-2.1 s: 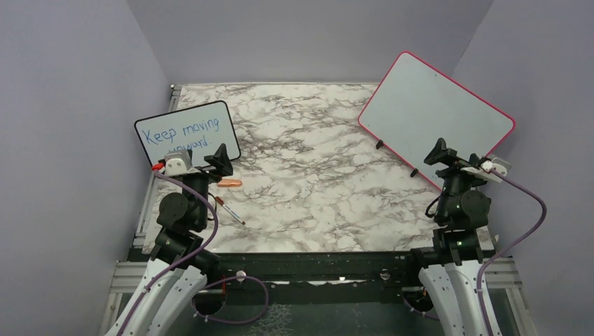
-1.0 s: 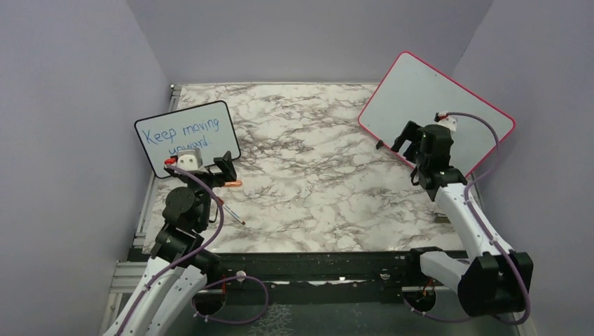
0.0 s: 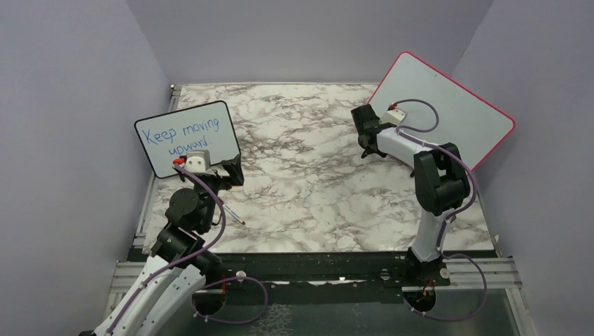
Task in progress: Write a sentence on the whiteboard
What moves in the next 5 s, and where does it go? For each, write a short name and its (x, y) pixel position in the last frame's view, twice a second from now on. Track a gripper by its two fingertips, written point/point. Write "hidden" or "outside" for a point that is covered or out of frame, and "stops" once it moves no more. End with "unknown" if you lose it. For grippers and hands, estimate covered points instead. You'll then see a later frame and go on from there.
red-framed whiteboard: (434, 123) (433, 123) (428, 123) (403, 125) (360, 135) (343, 141) (333, 146) stops
robot's left gripper: (207, 154)/(239, 155) (208, 154)/(239, 155) (209, 154)/(240, 155) (208, 154)/(240, 155) (202, 154)/(234, 153) (192, 155)/(224, 151) (194, 155)/(226, 151) (200, 157)/(230, 152) (208, 178)/(234, 166) (212, 201)/(236, 186) (220, 211)/(237, 199)
robot's right gripper: (373, 140)/(386, 149) (374, 140)/(382, 146) (378, 148)/(381, 150) (356, 165)/(359, 166) (328, 184)/(332, 184) (316, 200)/(319, 199) (314, 200)/(318, 198) (310, 202)/(318, 198) (316, 198)/(340, 190) (333, 188)/(361, 184) (338, 184)/(367, 182)

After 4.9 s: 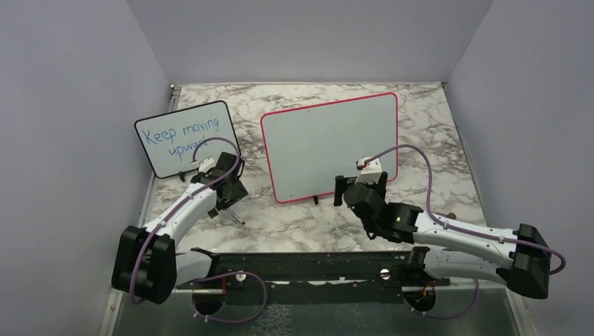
white marker pen: (231, 212) (231, 212) (228, 213) (229, 190) (243, 162) (270, 162) (277, 159) (284, 159) (287, 159) (296, 163) (318, 155)
red-brown marker cap: hidden hidden hidden hidden (229, 148) (256, 148) (263, 145) (270, 146) (272, 147) (280, 152) (301, 148)
robot's left gripper: (218, 210)/(238, 196) (224, 213)/(232, 207) (226, 210)/(227, 209) (227, 186)/(227, 186) (242, 158)/(242, 158) (268, 158)/(268, 158) (275, 154)/(275, 154) (283, 155)/(283, 155) (284, 155)/(285, 155) (270, 165)/(278, 158) (261, 160)/(281, 168)
robot's right gripper: (337, 185)/(366, 183) (340, 182)/(369, 181) (338, 181)/(367, 178) (327, 179)/(354, 171) (305, 181)/(328, 169) (290, 176)/(310, 163) (283, 167)/(300, 159) (285, 162)/(294, 159) (288, 160)/(290, 159) (298, 165)/(300, 164) (319, 158)/(321, 157)

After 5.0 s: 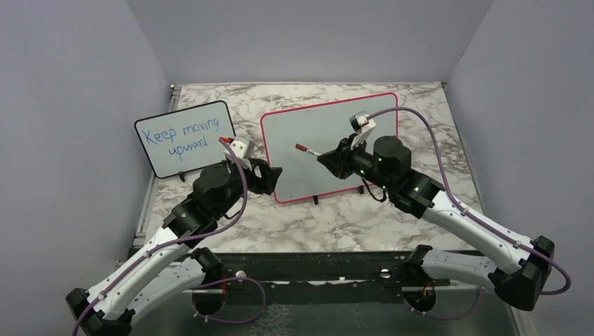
white marker pen: (318, 155) (315, 169) (311, 176) (309, 180) (306, 180) (317, 172) (331, 163) (341, 158) stops
red-brown marker cap: (302, 148) (296, 167) (293, 176) (291, 180) (286, 181) hidden hidden hidden hidden hidden (249, 193)
robot's left gripper: (261, 160)/(281, 168) (275, 163)/(290, 182) (291, 170)/(299, 189) (295, 177)/(296, 181) (290, 179)/(291, 182) (275, 175)/(277, 177) (255, 170)/(257, 171) (241, 179)/(243, 178) (247, 190)/(249, 189) (247, 190)/(254, 188) (233, 169)/(254, 167)
robot's right gripper: (319, 158)/(320, 156) (316, 170)/(317, 169) (312, 178)/(313, 176) (311, 180)/(312, 179) (313, 182)/(314, 180) (327, 175)/(329, 173) (337, 164)/(339, 162) (346, 161)/(348, 159) stops

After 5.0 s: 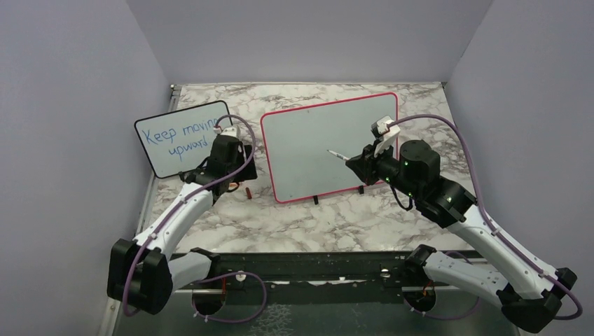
white marker pen: (345, 158) (343, 155) (339, 155) (334, 155) (328, 153) (322, 153) (313, 152) (307, 160) (305, 162) hidden hidden
robot's left gripper: (234, 171)/(254, 169) (223, 135)/(252, 137) (248, 105)/(272, 115) (272, 108)/(284, 116) (282, 116)/(284, 119) (282, 124)/(283, 124) (279, 134)/(279, 134) stops
robot's right gripper: (348, 161)/(350, 159) (345, 158)/(347, 156) (342, 158)/(344, 157) (337, 158)/(339, 156) (331, 156)/(332, 154) (327, 156)/(329, 154) (318, 151)/(320, 149) (311, 161)/(313, 159) (302, 169)/(304, 167) (295, 170)/(298, 168) (288, 164)/(290, 162)

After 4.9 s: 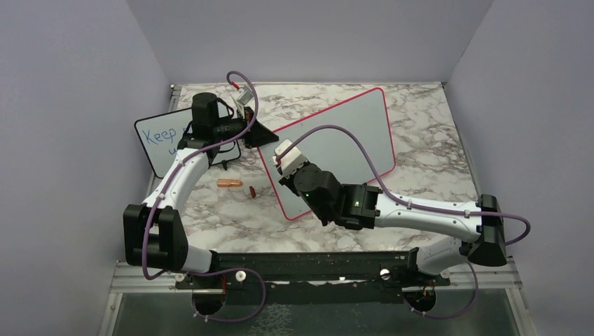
robot's right gripper: (288, 165)/(291, 163) (287, 165)/(289, 163) (286, 163)/(288, 161) (285, 164)/(288, 162) (285, 163)/(287, 161) (282, 161)/(285, 159) (278, 162)/(280, 160) (276, 167)/(278, 165) (279, 174)/(281, 172) (285, 179)/(287, 176) (292, 177)/(294, 175)

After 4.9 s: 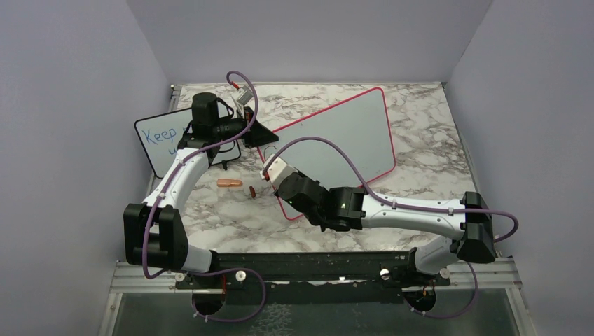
robot's right gripper: (291, 178)/(293, 175) (292, 174)/(294, 171) (295, 170)/(297, 168) (294, 168)/(296, 166) (294, 166)/(296, 164) (294, 171)/(296, 169) (298, 175)/(299, 173) (301, 173)/(303, 171) (302, 168)/(304, 166) (300, 165)/(302, 163) (297, 164)/(299, 162)

